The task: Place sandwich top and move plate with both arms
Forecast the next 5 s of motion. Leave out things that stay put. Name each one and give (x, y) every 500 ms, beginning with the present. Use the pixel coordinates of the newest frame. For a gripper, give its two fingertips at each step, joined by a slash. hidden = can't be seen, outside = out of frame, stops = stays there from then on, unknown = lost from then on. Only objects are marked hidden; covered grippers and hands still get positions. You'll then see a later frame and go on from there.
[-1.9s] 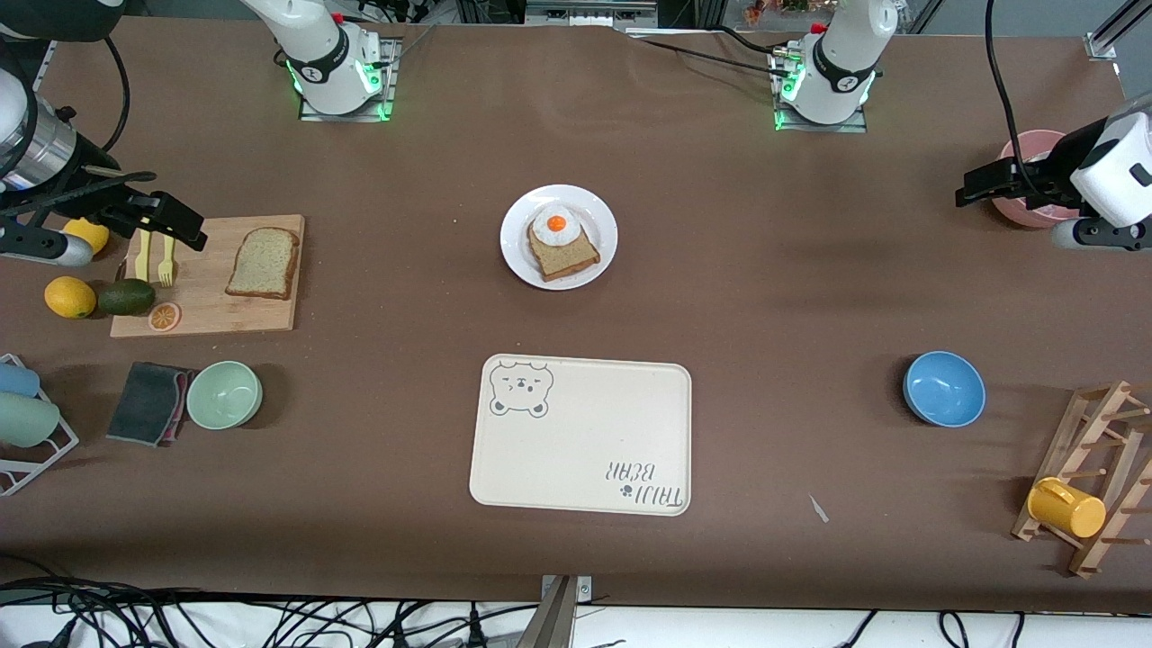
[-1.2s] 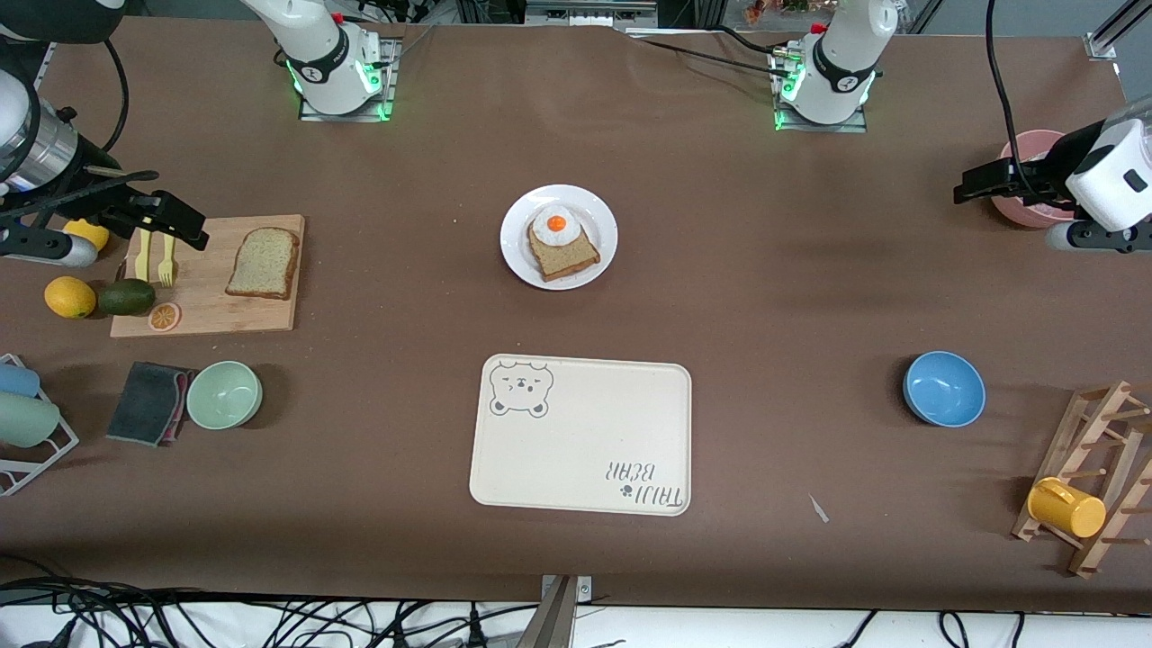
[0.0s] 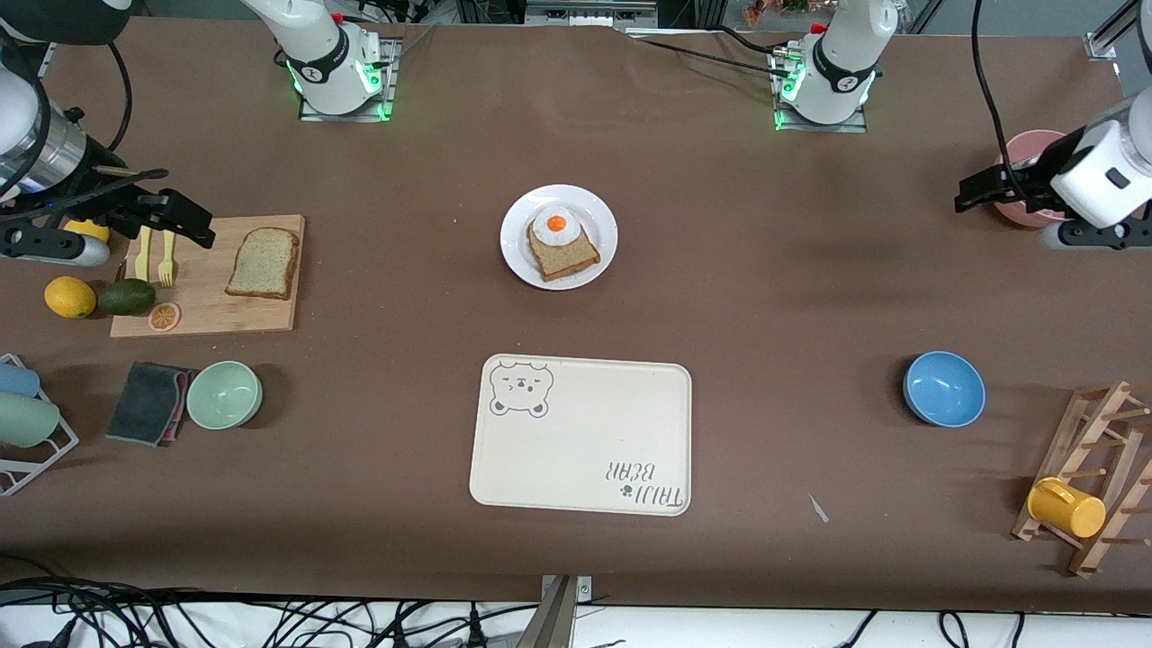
plain bread slice: (263, 263) (263, 263) (263, 263) (263, 263) (263, 263) (263, 263) (263, 263) (263, 263) (263, 263) hidden (371, 265)
robot's left gripper: (959, 205)/(1025, 206) (952, 198)/(1024, 202) (977, 191)/(1056, 194) (980, 190)/(1057, 193) (980, 190)/(1058, 193) (980, 190)/(1058, 193) (979, 192)/(1056, 194) (980, 189)/(1056, 192) (980, 194)/(1056, 196) (974, 188)/(1050, 191) (983, 187)/(1060, 189)
robot's right gripper: (140, 233)/(208, 241) (155, 233)/(222, 240) (196, 256)/(257, 263) (238, 261)/(295, 265) (252, 262)/(303, 269) (261, 266)/(298, 273) (261, 267)/(293, 271) (268, 266)/(293, 269) (277, 268)/(284, 268) (307, 264)/(313, 265) (393, 257)/(398, 258)

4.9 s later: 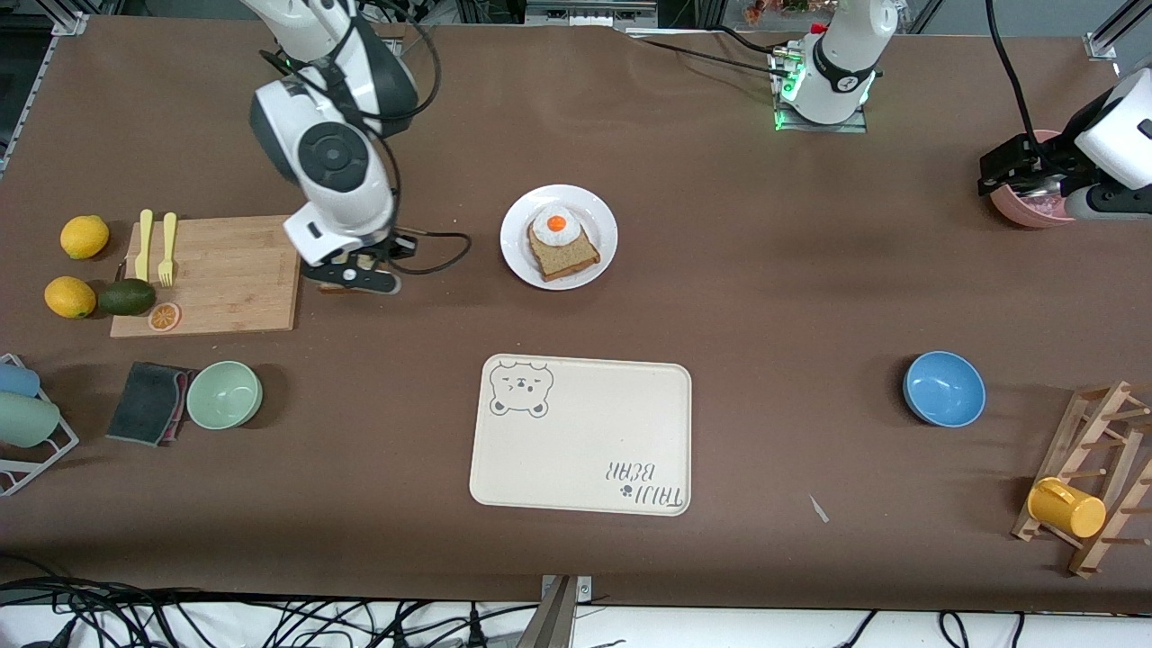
plain bread slice: (349, 263) (448, 272) (530, 270) (560, 239) stops
robot's left gripper: (983, 188)/(1059, 189) (992, 184)/(1068, 184) (1003, 175)/(1079, 174) (1006, 174)/(1082, 173) (1007, 174)/(1083, 172) (1007, 174)/(1083, 172) (1007, 174)/(1084, 172) (1003, 177)/(1078, 176) (998, 183)/(1073, 182) (985, 190)/(1058, 192) (948, 229)/(1013, 232)
robot's right gripper: (373, 256)/(378, 257) (480, 267)/(486, 268) (547, 258)/(552, 258) (572, 231)/(576, 231) (563, 227)/(587, 228) (525, 230)/(575, 230) (399, 244)/(461, 243) (241, 241)/(307, 245) (132, 226)/(197, 240) (82, 203)/(150, 217) (87, 208)/(156, 221)

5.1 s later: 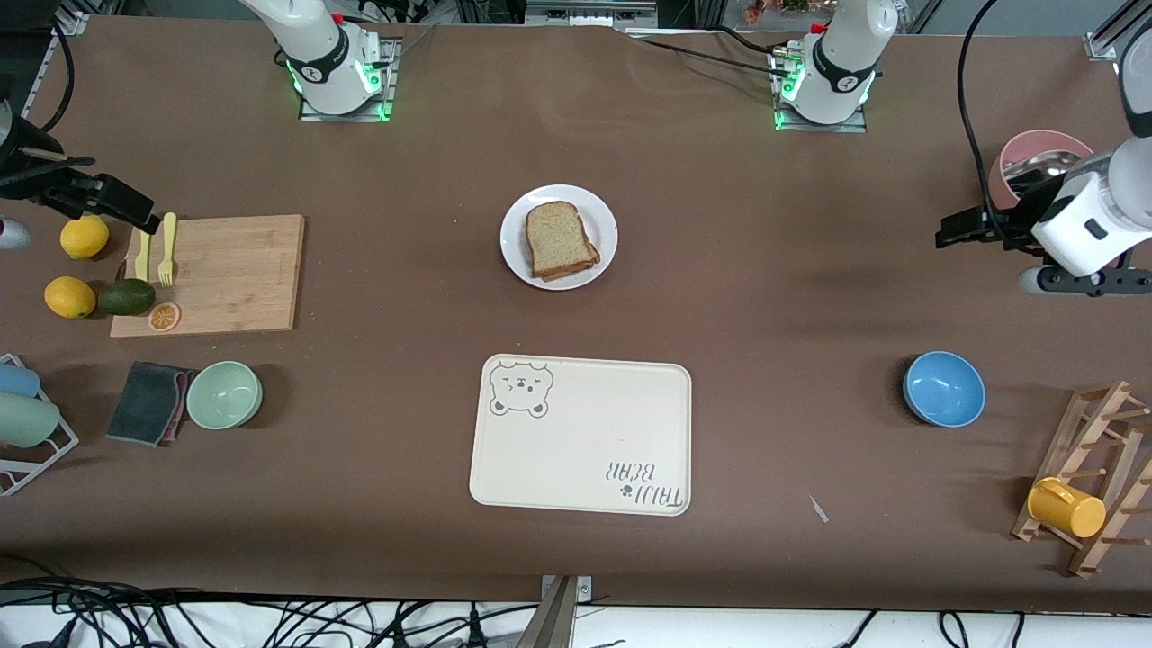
robot's left gripper: (940, 239)/(1003, 242) (889, 273)/(946, 277) (828, 275)/(878, 280) (768, 266)/(814, 272) (724, 258)/(763, 260) (687, 255)/(714, 262) (641, 245)/(666, 252) (617, 238)/(641, 245) (603, 228)/(626, 236) (596, 220)/(619, 228) (590, 216)/(607, 222)

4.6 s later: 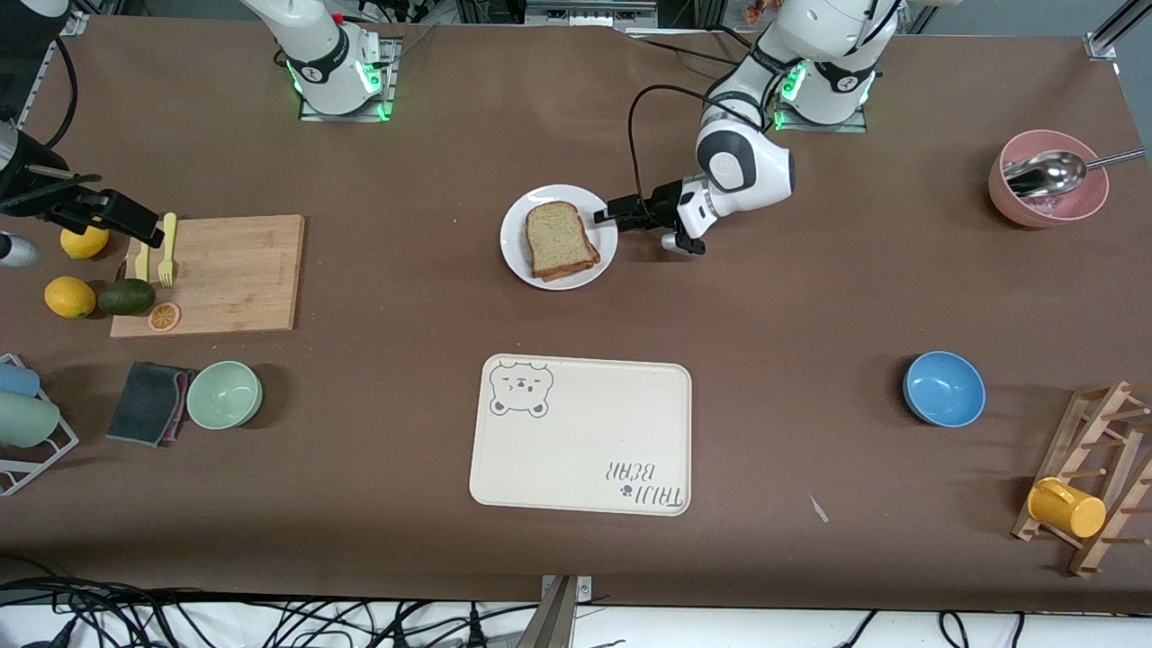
plain bread slice: (560, 239) (560, 239) (560, 239) (560, 239) (557, 239) (554, 239) (553, 255) (546, 282) (573, 361) (593, 428) (590, 450)
white round plate: (558, 236) (558, 236) (558, 236) (558, 236) (556, 237) (554, 238) (553, 252) (546, 278) (570, 356) (590, 421) (586, 441)
toasted bread slice: (563, 248) (563, 248) (563, 248) (563, 248) (562, 248) (560, 248) (558, 264) (553, 289) (579, 367) (599, 432) (595, 452)
robot's left gripper: (594, 219)/(617, 227) (590, 217)/(607, 222) (593, 219)/(602, 221) (591, 220)/(599, 222) (590, 220)/(591, 221) (588, 220)/(590, 221) (586, 230)/(587, 230) (577, 251)/(578, 252) (596, 320)/(597, 320) (613, 388)/(614, 388) (607, 402)/(608, 402)

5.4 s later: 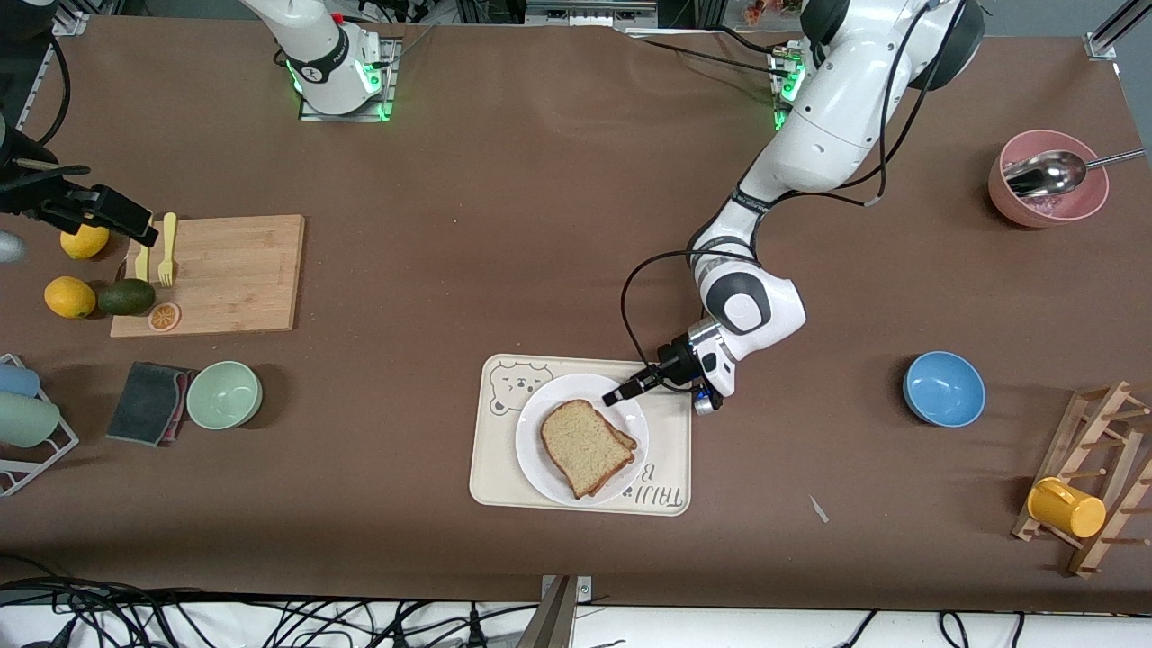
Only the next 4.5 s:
robot's left gripper: (603, 401)/(604, 401) (604, 402)/(606, 400) (612, 401)/(622, 393) (646, 381)/(660, 374) (716, 354)/(738, 355) (748, 332)/(783, 349) (790, 308)/(834, 329) (848, 280)/(904, 292) (907, 254)/(976, 258) (993, 238)/(1073, 232)
robot's right gripper: (82, 228)/(151, 240) (82, 228)/(151, 240) (82, 228)/(151, 240) (82, 228)/(151, 240) (82, 228)/(151, 240) (82, 228)/(151, 240) (84, 228)/(153, 240) (80, 212)/(150, 223) (86, 208)/(156, 218) (88, 205)/(158, 215)

